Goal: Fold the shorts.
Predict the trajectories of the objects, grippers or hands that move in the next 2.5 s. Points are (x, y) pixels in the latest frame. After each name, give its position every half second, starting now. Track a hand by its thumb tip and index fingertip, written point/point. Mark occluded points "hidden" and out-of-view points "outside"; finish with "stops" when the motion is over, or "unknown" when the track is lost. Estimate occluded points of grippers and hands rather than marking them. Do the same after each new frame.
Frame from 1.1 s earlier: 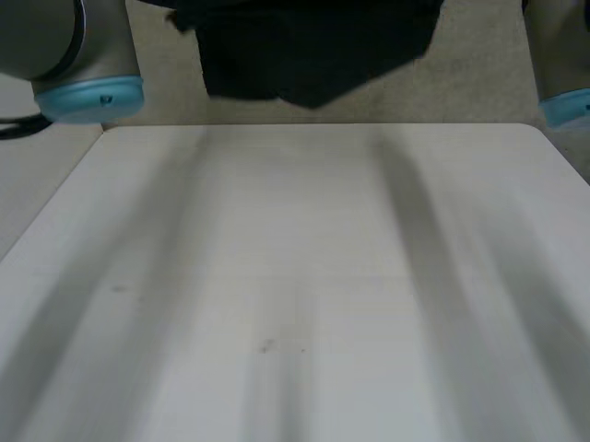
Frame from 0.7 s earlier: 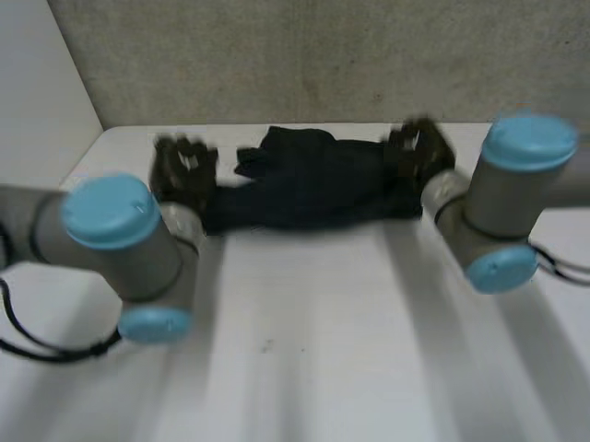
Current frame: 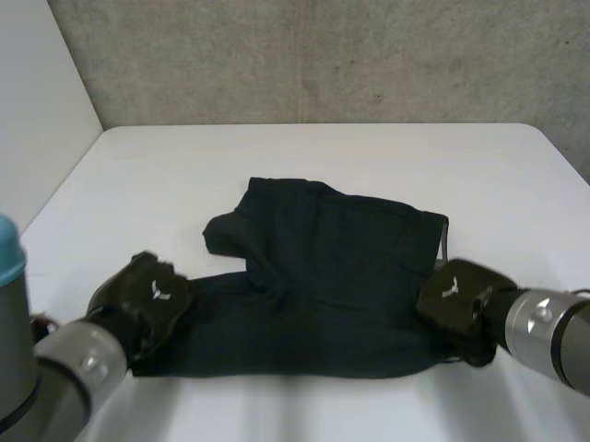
black shorts: (309, 299) (341, 231) (344, 236) (355, 237) (379, 251) (330, 267)
left robot hand: (186, 295)/(181, 278) (249, 154)/(256, 123) (260, 199)/(278, 126) (240, 289)/(258, 202) (231, 251)/(247, 157) (242, 193)/(255, 97)
right robot hand: (431, 318)/(424, 299) (437, 195)/(428, 168) (442, 211)/(427, 154) (453, 269)/(441, 236) (468, 219)/(458, 192) (302, 219)/(288, 194)

